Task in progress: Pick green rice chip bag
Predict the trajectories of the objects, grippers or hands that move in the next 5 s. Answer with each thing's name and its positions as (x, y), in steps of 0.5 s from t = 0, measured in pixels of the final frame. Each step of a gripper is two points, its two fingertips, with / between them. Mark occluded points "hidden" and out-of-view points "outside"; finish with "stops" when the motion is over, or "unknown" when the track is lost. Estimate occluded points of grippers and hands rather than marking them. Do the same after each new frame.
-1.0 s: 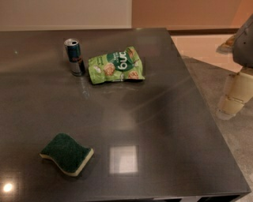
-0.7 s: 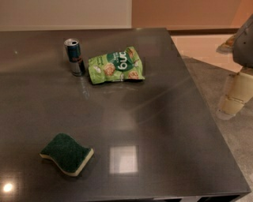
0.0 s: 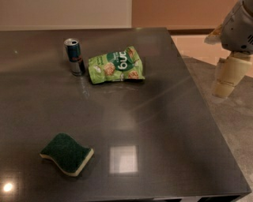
robot gripper: (217, 100)/(207, 41) (201, 84)/(191, 32) (182, 73)/(174, 24) (167, 69)/(160, 23) (151, 69)/(147, 26) (140, 72)/(136, 32) (130, 74)/(128, 37) (125, 75)/(124, 40) (121, 77)/(119, 43) (117, 78)/(116, 46) (114, 78)/(114, 52)

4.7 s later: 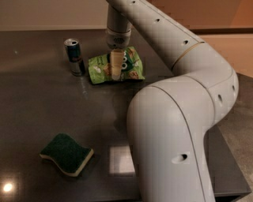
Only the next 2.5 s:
green rice chip bag: (116, 66) (116, 66) (116, 65) (119, 62) (124, 55) (131, 44)
robot gripper: (116, 79)/(115, 47) (113, 77)/(113, 54) (112, 75)/(113, 62) (116, 71)/(116, 60) (121, 64)/(121, 54) (128, 55)/(128, 45)

